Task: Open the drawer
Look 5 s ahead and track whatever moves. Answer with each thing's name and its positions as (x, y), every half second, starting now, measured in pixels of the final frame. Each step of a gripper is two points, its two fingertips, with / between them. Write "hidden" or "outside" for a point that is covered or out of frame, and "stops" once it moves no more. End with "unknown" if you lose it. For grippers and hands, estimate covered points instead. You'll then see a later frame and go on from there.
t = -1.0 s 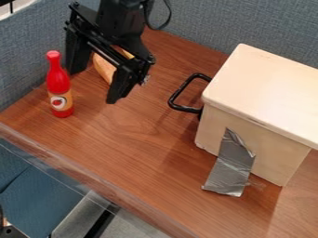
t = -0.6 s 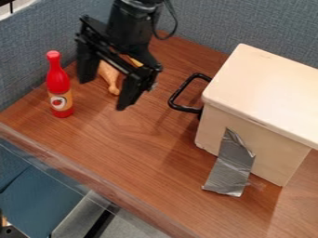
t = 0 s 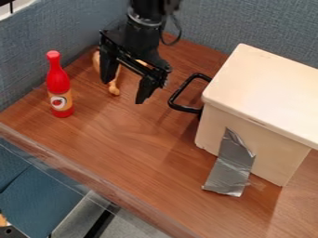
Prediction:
wooden drawer with red front: (239, 108) (239, 108) (239, 108) (240, 108) (240, 108) (240, 108) (240, 108) (226, 103) (207, 95) (199, 93) (191, 90)
black robot gripper: (106, 83)/(140, 103) (130, 67)/(163, 84) (148, 67)/(181, 80) (156, 83)/(189, 97) (162, 84)/(194, 98) (163, 92)/(188, 103) (172, 98)/(180, 103) (155, 93)/(163, 97) (136, 84)/(143, 88) (128, 81)/(136, 85) (120, 76)/(128, 80)

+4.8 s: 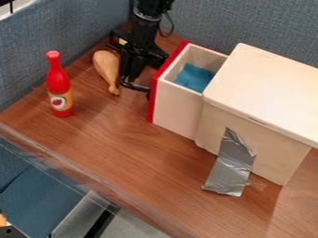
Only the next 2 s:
wooden drawer with red front: (194, 91) (187, 88) (183, 86) stops
black robot gripper: (123, 78)/(131, 82) (116, 72)/(124, 76) (114, 63)/(124, 67) (105, 54)/(125, 63) (97, 50)/(125, 64)

